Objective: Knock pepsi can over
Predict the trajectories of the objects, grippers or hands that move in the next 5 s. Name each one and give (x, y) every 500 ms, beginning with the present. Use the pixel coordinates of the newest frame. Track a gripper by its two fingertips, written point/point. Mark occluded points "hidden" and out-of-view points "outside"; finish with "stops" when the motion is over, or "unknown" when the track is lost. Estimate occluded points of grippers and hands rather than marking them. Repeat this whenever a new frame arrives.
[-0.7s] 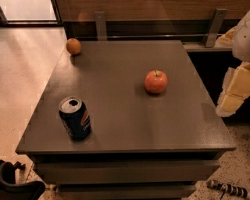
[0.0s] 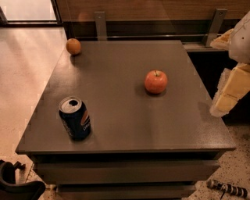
robot gripper: (213, 112)/(212, 44) (188, 117)/(190, 51) (162, 121)/(169, 58) (145, 123)/(155, 63) (135, 130)/(148, 68) (119, 140)/(135, 76) (102, 146)/(118, 83) (87, 149)/(104, 89) (77, 145)/(93, 93) (71, 137)/(83, 99) (69, 130)/(79, 103)

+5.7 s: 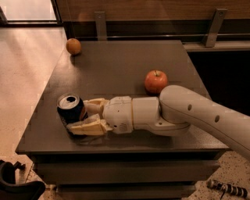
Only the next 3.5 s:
blue pepsi can: (73, 115) (72, 103) (74, 89) (77, 81) (85, 92) (93, 102) (96, 107) (95, 107)
robot gripper: (68, 127)/(78, 104) (69, 116)/(76, 93) (71, 102)/(77, 80) (75, 93)/(78, 74) (84, 104)/(85, 85) (92, 114)/(93, 95) (94, 118)/(95, 100) (94, 119)/(95, 100)

